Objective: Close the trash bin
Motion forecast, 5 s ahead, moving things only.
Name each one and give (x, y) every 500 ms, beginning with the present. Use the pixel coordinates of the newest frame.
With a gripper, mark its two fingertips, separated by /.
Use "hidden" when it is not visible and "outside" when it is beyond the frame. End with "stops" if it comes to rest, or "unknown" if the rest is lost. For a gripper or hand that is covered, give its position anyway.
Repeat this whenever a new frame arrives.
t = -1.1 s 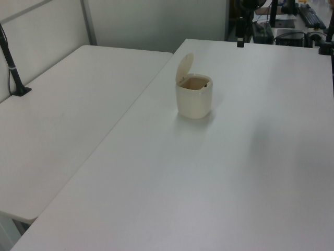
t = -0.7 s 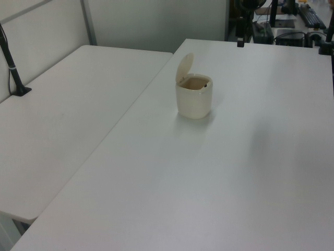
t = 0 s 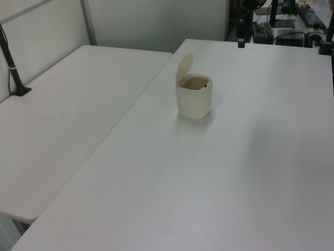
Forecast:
cream trash bin lid: (184, 68) (184, 68) (184, 68) (184, 68) (185, 68) (189, 70) (192, 78) (194, 81) stops
gripper: (246, 39)/(241, 47) (238, 44)/(238, 44) (209, 38)/(209, 38) (187, 40)/(186, 40) (183, 49)/(183, 49) (190, 61)/(190, 61) (199, 75)/(199, 75) (201, 83)/(200, 83) (200, 84)/(200, 84) (211, 67)/(210, 67) (241, 41)/(240, 42)

